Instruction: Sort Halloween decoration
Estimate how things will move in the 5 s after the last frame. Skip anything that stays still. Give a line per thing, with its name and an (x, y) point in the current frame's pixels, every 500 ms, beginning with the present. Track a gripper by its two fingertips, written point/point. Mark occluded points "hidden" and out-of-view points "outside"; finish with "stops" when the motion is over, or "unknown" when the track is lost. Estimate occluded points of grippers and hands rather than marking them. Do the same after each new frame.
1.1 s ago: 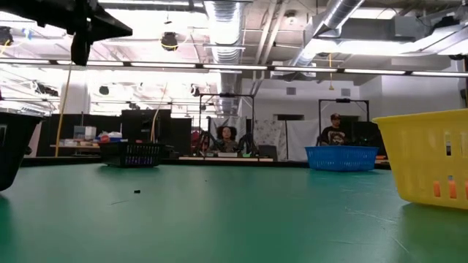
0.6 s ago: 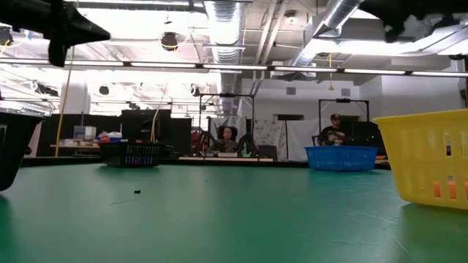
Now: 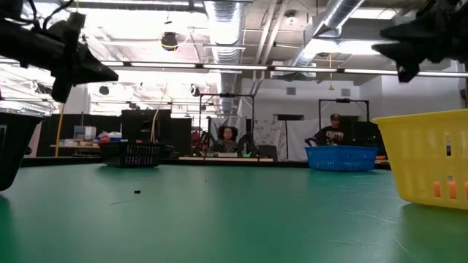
robot's left gripper: (118, 75)/(118, 75) (122, 87)/(122, 87) stops
robot's right gripper: (375, 36)/(367, 50) (373, 57)/(364, 69) (373, 64)/(364, 75) stops

